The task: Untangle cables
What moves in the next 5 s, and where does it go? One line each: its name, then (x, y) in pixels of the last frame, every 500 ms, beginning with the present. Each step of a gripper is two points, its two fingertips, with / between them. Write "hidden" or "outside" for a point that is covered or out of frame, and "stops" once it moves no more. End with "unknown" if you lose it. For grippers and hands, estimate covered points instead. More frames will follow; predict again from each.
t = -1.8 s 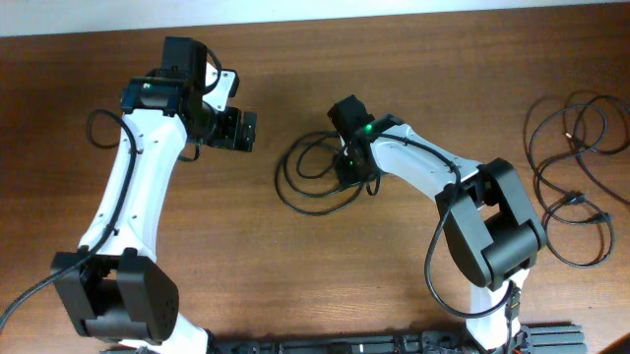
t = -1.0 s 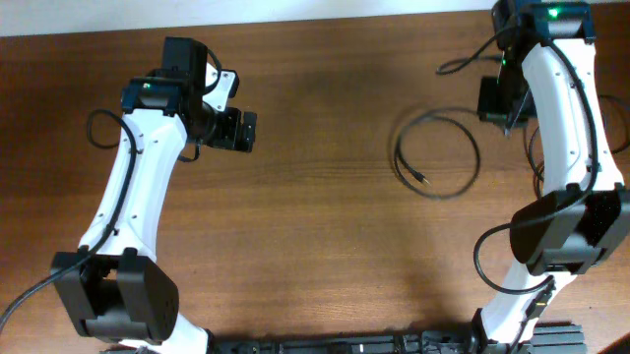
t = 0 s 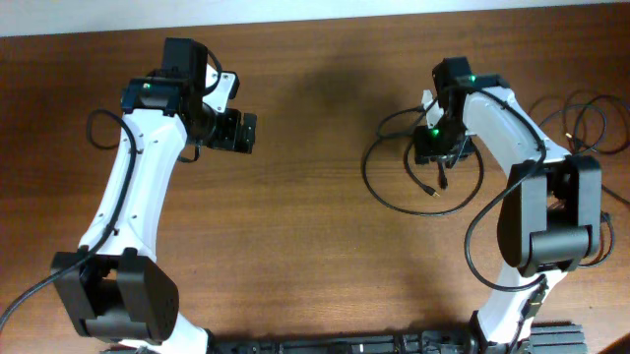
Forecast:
black cable with gold plugs: (424, 172) (424, 173) (415, 183) (403, 188) stops
robot's right gripper: (417, 160)/(437, 159) (403, 141)/(428, 140) (409, 167)/(409, 167) (409, 135)/(409, 135) (390, 135)/(406, 128) (399, 154)/(399, 154) (461, 125)/(461, 125) (451, 157)/(489, 166) (371, 196)/(407, 177) (356, 228)/(370, 212) (361, 196)/(361, 196)

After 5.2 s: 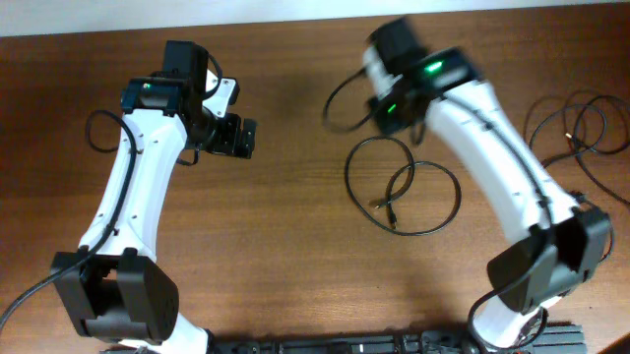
black cable with gold plugs: (401, 188) (401, 188) (401, 188) (401, 188) (410, 188) (418, 188) (418, 188) (408, 174) (381, 140) (356, 111) (345, 106)
robot's left gripper: (206, 142)/(254, 147) (207, 142)/(254, 146) (288, 141)/(327, 152) (347, 199)/(388, 193) (372, 202)/(395, 199) (379, 188)/(412, 201) (403, 200)/(417, 223) (395, 209)/(396, 210) (384, 166)/(384, 166) (340, 77)/(341, 78) (352, 63)/(353, 64)
robot's right gripper: (396, 111)/(396, 111) (422, 128)/(422, 128) (486, 138)/(515, 151) (464, 189)/(488, 200) (464, 189)/(486, 199) (464, 189)/(486, 199) (463, 189)/(485, 199) (463, 188)/(485, 198) (436, 157)/(453, 166) (367, 173)/(389, 164) (299, 116)/(314, 107)

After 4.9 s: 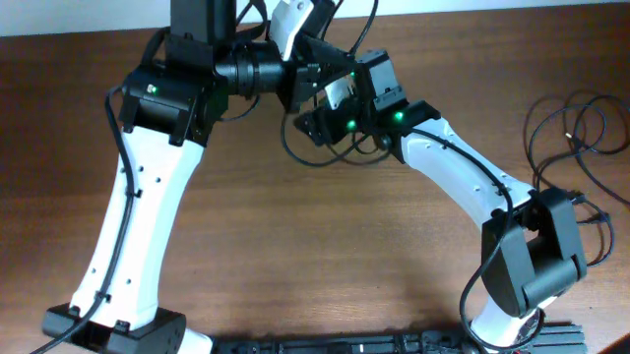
black cable with gold plugs: (345, 103) (345, 118) (353, 144) (362, 169) stops
robot's left gripper: (352, 63)/(352, 63) (341, 56)/(341, 57) (346, 44)/(346, 45) (308, 48)/(327, 56) (232, 100)/(264, 107) (222, 109)/(256, 116) (246, 108)/(287, 117) stops
robot's right gripper: (297, 124)/(319, 107) (313, 150)/(328, 145) (300, 99)/(300, 98) (319, 167)/(319, 167) (381, 117)/(381, 117) (453, 92)/(453, 92) (437, 136)/(438, 136) (460, 162)/(461, 162) stops

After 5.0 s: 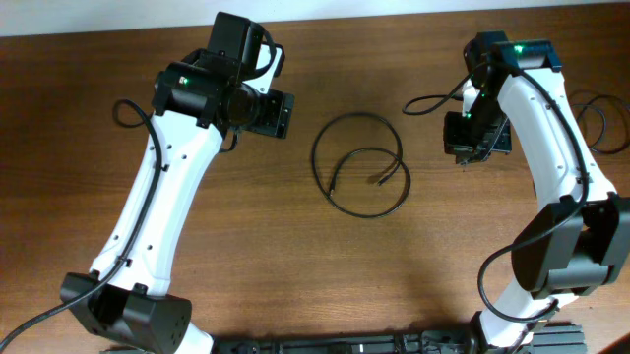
black cable with gold plugs: (363, 165) (363, 165) (363, 165) (363, 165) (363, 165) (363, 165) (363, 165) (363, 165) (363, 167) (371, 170) (436, 167)
robot's right gripper: (456, 162)/(459, 162) (448, 161)/(449, 161) (446, 161)/(447, 161) (446, 161)/(447, 161) (407, 167)/(407, 167) (394, 165)/(408, 165) (388, 165)/(413, 166) (387, 143)/(431, 138) (385, 173)/(414, 173) (404, 192)/(404, 192) (546, 142)/(546, 142)

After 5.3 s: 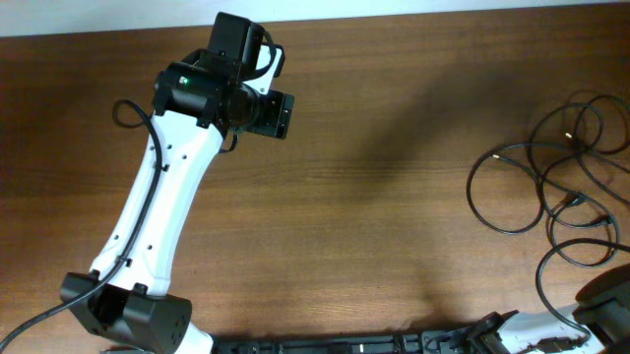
black cable with gold plugs: (532, 180) (543, 188) stops
robot's left gripper: (249, 110)/(287, 118) (243, 106)/(293, 117) (178, 142)/(231, 139) (178, 152)/(230, 147) (162, 182)/(221, 183) stops
robot's right gripper: outside (498, 117)/(531, 132) (421, 161)/(469, 155) (443, 175)/(498, 168) (445, 176)/(500, 169) (430, 178)/(480, 173) (442, 141)/(498, 133) (457, 172)/(517, 161) (457, 184)/(513, 178) (448, 193)/(500, 189) (448, 193)/(500, 189)

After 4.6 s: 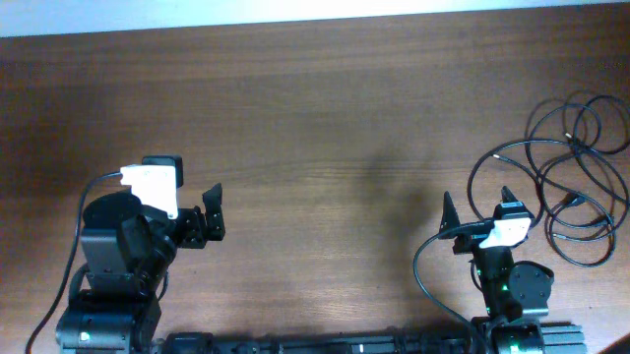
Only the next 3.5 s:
robot's left gripper: (160, 185)/(219, 186) (160, 185)/(219, 186) (167, 185)/(224, 189) (169, 193)/(227, 199) (182, 203)/(236, 212) stops

